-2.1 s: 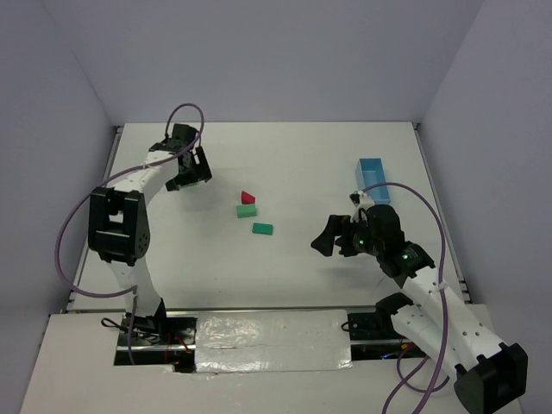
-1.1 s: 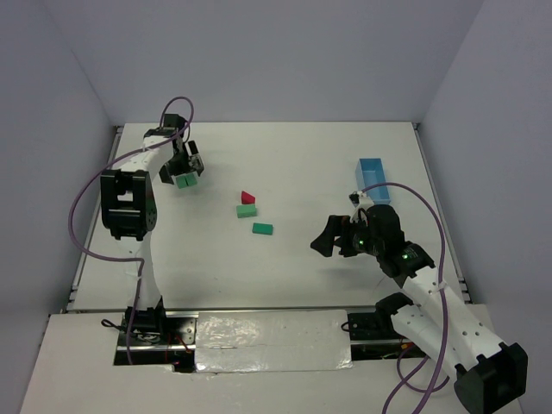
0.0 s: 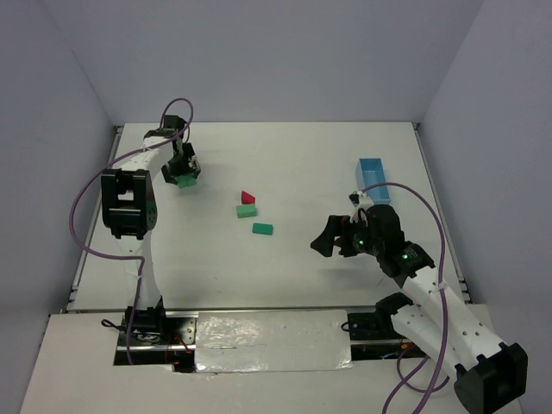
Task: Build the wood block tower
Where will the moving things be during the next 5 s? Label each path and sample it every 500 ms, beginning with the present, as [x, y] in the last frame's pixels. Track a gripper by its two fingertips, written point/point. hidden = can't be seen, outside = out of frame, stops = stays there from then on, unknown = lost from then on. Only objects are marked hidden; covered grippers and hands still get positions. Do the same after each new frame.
light green arched block: [247, 210] [247, 210] [247, 210] hidden hidden hidden [247, 210] [247, 210] [245, 210] [231, 202] [176, 157]
robot's left gripper: [176, 183]/[195, 176] [174, 187]/[198, 179] [178, 177]/[205, 169] [225, 215]/[252, 213] [250, 228]/[277, 228] [244, 223]/[270, 223] [225, 204]/[251, 202] [231, 206]/[257, 205] [235, 209]/[255, 208] [226, 204]/[245, 203] [161, 151]/[180, 144]

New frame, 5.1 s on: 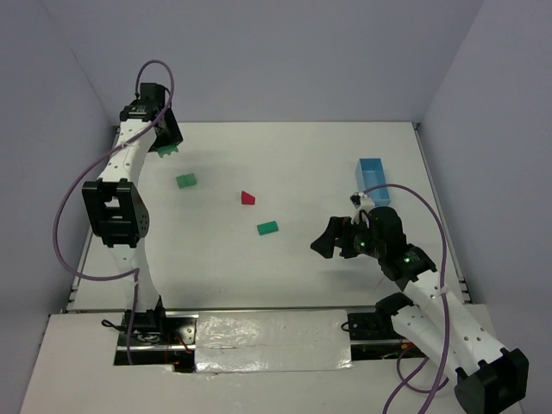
light green arched block: [167, 150] [174, 160] [184, 166] [185, 171] stops
robot's left gripper: [158, 149]/[177, 143] [163, 160]/[181, 154] [175, 166]/[193, 161] [176, 170]/[194, 166] [174, 171]/[192, 166] [175, 174]/[193, 170] [171, 175]/[195, 169] [172, 177]/[194, 172] [172, 177]/[194, 172] [171, 177]/[195, 172] [172, 157]/[199, 150]

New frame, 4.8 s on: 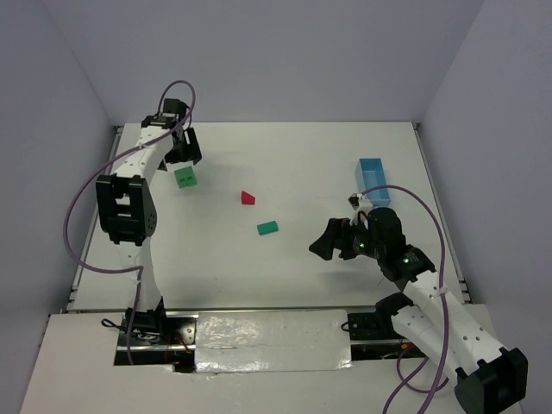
dark green flat block: [267, 228] [267, 228] [267, 228] [267, 228] [267, 228] [237, 201] [195, 170] [179, 163] [180, 167] [182, 171] [182, 171]
robot's left gripper: [168, 169]/[194, 162] [227, 192]/[255, 187] [255, 225]/[282, 223] [256, 229]/[281, 227] [258, 227]/[277, 226] [240, 217]/[260, 214] [179, 156]/[199, 153] [169, 164]/[189, 162] [170, 167]/[189, 163] [172, 171]/[190, 168] [172, 172]/[191, 168]
robot's right gripper: [310, 247]/[331, 244] [315, 240]/[338, 237] [316, 238]/[339, 236] [315, 240]/[338, 237] stops

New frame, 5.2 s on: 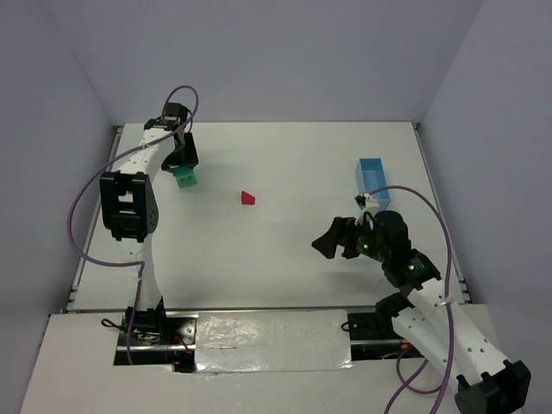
robot's left gripper: [172, 171]/[190, 167] [172, 169]/[191, 165] [172, 169]/[192, 165] [171, 170]/[193, 165] [171, 170]/[192, 166] [170, 169]/[194, 164] [174, 153]/[201, 148] [161, 191]/[193, 186] [162, 213]/[192, 209] [166, 214]/[196, 211] [170, 212]/[199, 211]
robot's right gripper: [313, 243]/[334, 240] [313, 244]/[334, 241] [312, 244]/[334, 241] [312, 244]/[334, 241] [312, 244]/[334, 241] [312, 244]/[334, 241] [312, 244]/[334, 241] [285, 225]/[307, 221] [250, 216]/[265, 197] [245, 209]/[253, 191] [251, 211]/[254, 204]

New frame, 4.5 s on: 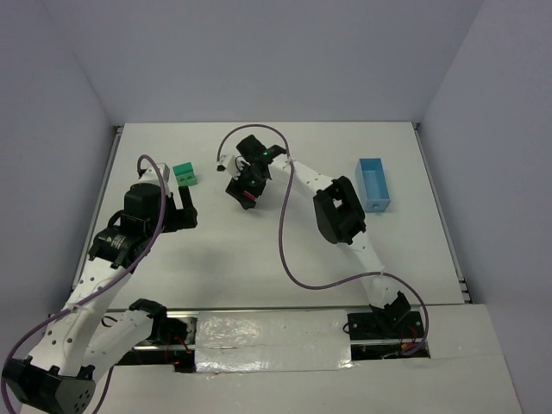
red triangular block: [248, 198] [252, 205] [268, 195] [291, 217] [289, 218] [289, 218] [288, 218] [276, 203] [245, 166] [211, 143] [214, 170]
robot's left gripper: [166, 214]/[196, 211] [170, 212]/[199, 211] [233, 205]/[246, 221] [274, 207]/[280, 227] [278, 203]/[283, 220] [279, 204]/[284, 220] [282, 209]/[285, 219] [282, 207]/[285, 216] [237, 153]/[245, 162] [204, 132]/[210, 140] [203, 158]/[208, 167]
robot's right gripper: [245, 209]/[253, 191] [251, 211]/[254, 204] [263, 199]/[265, 191] [286, 225]/[283, 214] [284, 226]/[282, 216] [284, 226]/[281, 216] [283, 225]/[281, 215] [285, 231]/[279, 206] [313, 201]/[324, 193] [311, 209]/[325, 206] [299, 198]/[307, 203]

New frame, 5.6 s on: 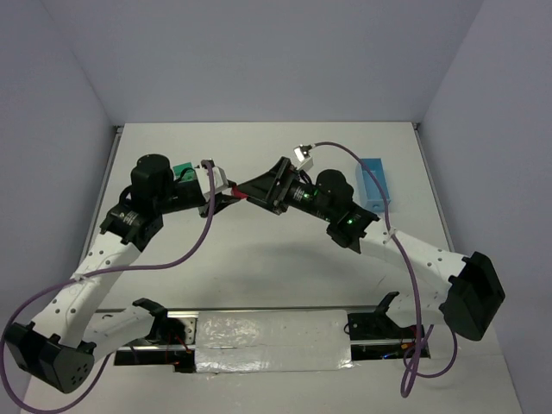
red triangular block: [240, 192] [243, 199] [246, 200] [245, 202] hidden [221, 157] [185, 150] [177, 155] [181, 159] stops
robot's left gripper: [237, 187]/[241, 199] [245, 194]/[247, 207] [245, 195]/[248, 207] [245, 197]/[247, 210] [245, 197]/[247, 210] [218, 143]/[222, 152] [183, 144]/[187, 153] [174, 150]/[178, 158] [179, 150]/[183, 158] [181, 153]/[184, 161] [181, 154]/[184, 162]
robot's right gripper: [237, 186]/[247, 196] [240, 192]/[251, 196] [241, 198]/[249, 199] [240, 201]/[249, 202] [238, 199]/[259, 201] [312, 190]/[330, 194] [304, 221]/[323, 221] [301, 223]/[319, 222] stops

